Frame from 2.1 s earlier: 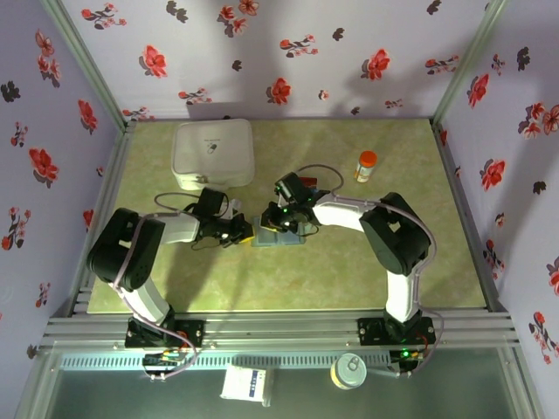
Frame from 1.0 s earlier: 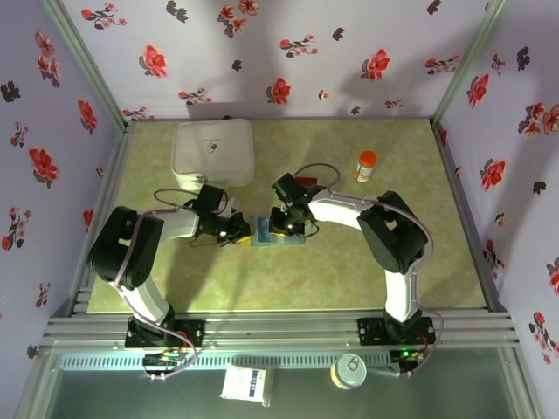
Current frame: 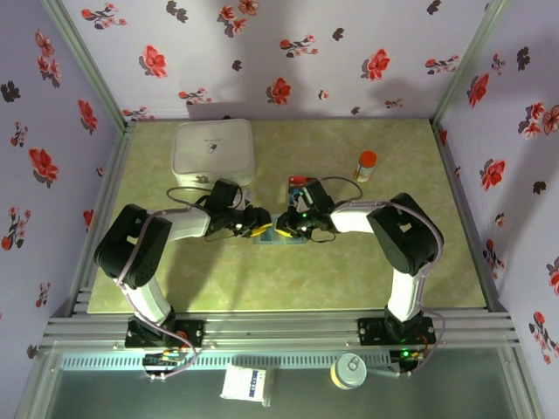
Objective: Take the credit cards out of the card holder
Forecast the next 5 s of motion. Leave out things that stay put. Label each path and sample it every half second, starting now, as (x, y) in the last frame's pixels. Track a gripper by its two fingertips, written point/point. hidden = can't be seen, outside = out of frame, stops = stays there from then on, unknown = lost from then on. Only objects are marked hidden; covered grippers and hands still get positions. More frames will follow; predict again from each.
robot's left gripper: (266, 228)/(273, 223) (267, 232)/(275, 226) (272, 230)/(275, 228) (273, 228)/(275, 227) (285, 220)/(287, 218) (298, 220)/(303, 217) (283, 218)/(287, 216) (262, 225)/(263, 224) (260, 229)/(260, 229) stops
robot's right gripper: (277, 228)/(280, 230) (277, 226)/(280, 228) (276, 225)/(278, 227) (278, 220)/(282, 224) (295, 210)/(304, 215) (305, 209)/(314, 215) (300, 218)/(308, 222) (280, 223)/(286, 225) (276, 222)/(282, 224) (275, 226)/(280, 228) (275, 228)/(279, 229)

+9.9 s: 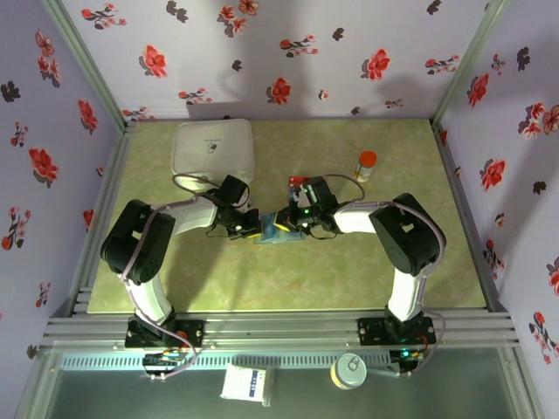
blue credit card: (271, 225) (280, 223) (288, 219) (298, 204) (305, 190) (303, 182) (303, 188) stops
robot's left gripper: (260, 233)/(260, 233) (260, 233)/(260, 233) (260, 233)/(260, 233) (260, 228)/(260, 227) (251, 223)/(252, 223) (245, 226)/(247, 225) (243, 227)/(245, 227) (227, 226)/(237, 223) (186, 218)/(214, 209) (148, 211)/(178, 202) (144, 206)/(174, 199)
robot's right gripper: (275, 223)/(275, 224) (280, 221)/(280, 222) (294, 218)/(294, 218) (307, 204)/(308, 204) (312, 187)/(312, 187) (303, 178)/(303, 177) (304, 189)/(304, 188) (307, 191)/(309, 183) (320, 199)/(336, 175) (352, 200)/(380, 189) (378, 197)/(410, 198)

